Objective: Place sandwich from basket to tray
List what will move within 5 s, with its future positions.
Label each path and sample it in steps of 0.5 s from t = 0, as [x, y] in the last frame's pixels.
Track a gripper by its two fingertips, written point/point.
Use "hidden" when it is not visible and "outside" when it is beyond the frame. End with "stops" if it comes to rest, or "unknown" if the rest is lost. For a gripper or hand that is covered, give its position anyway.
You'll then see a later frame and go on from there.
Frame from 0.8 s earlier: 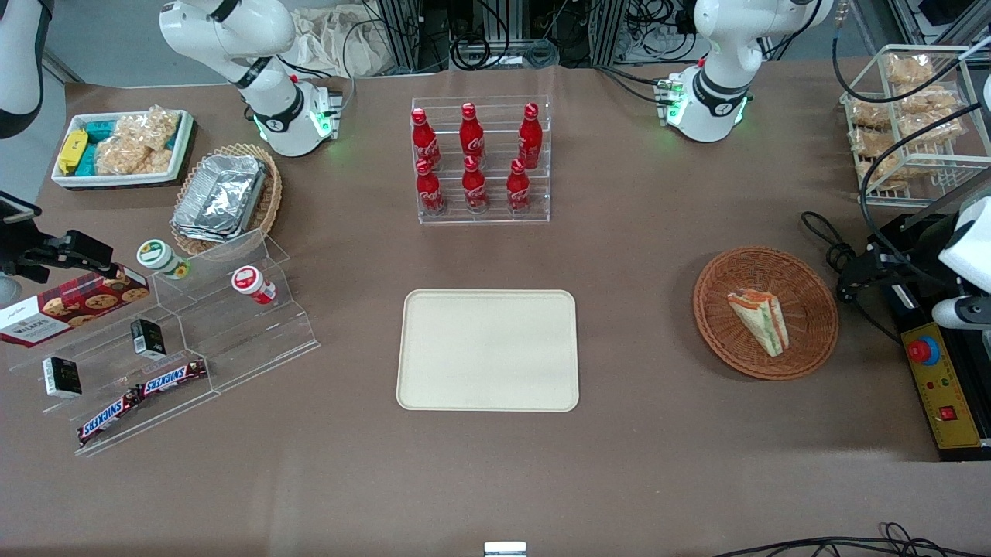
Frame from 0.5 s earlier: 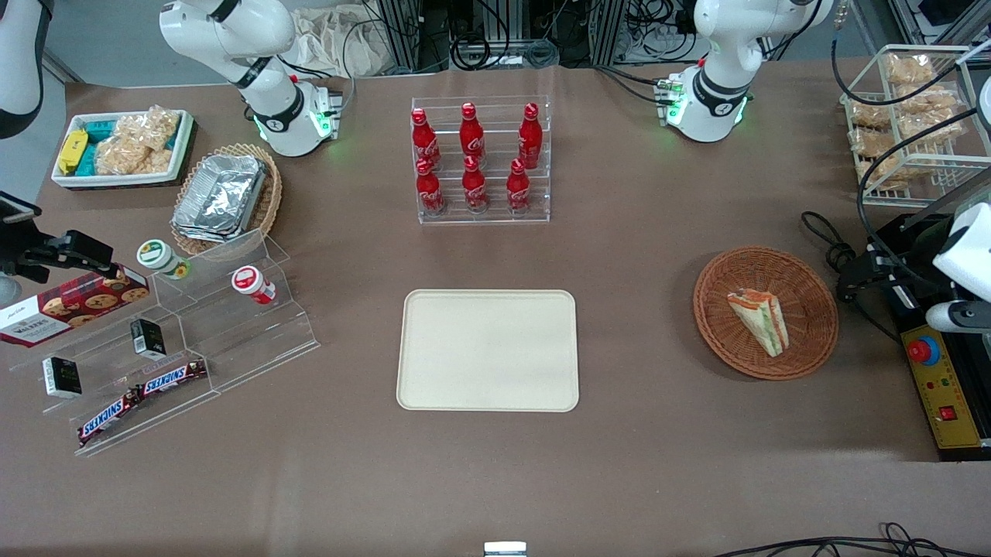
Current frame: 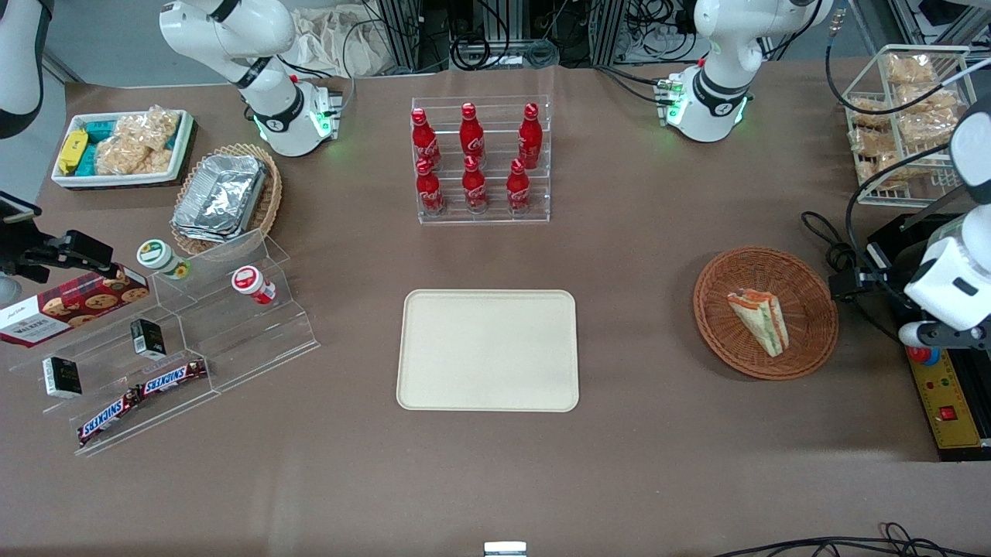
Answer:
wrapped triangular sandwich: [760, 320] [760, 320] [760, 320] [760, 320] [785, 312] [811, 304] hidden hidden hidden hidden hidden
right gripper: [856, 289]/[844, 286] [823, 302]/[804, 294] [800, 312]/[780, 305] [778, 323]/[755, 315] [798, 315]/[779, 308] [821, 305]/[805, 301] [720, 321]/[705, 319] [610, 339]/[595, 338] [563, 341]/[547, 340] [559, 344]/[541, 341] [562, 340]/[537, 336]

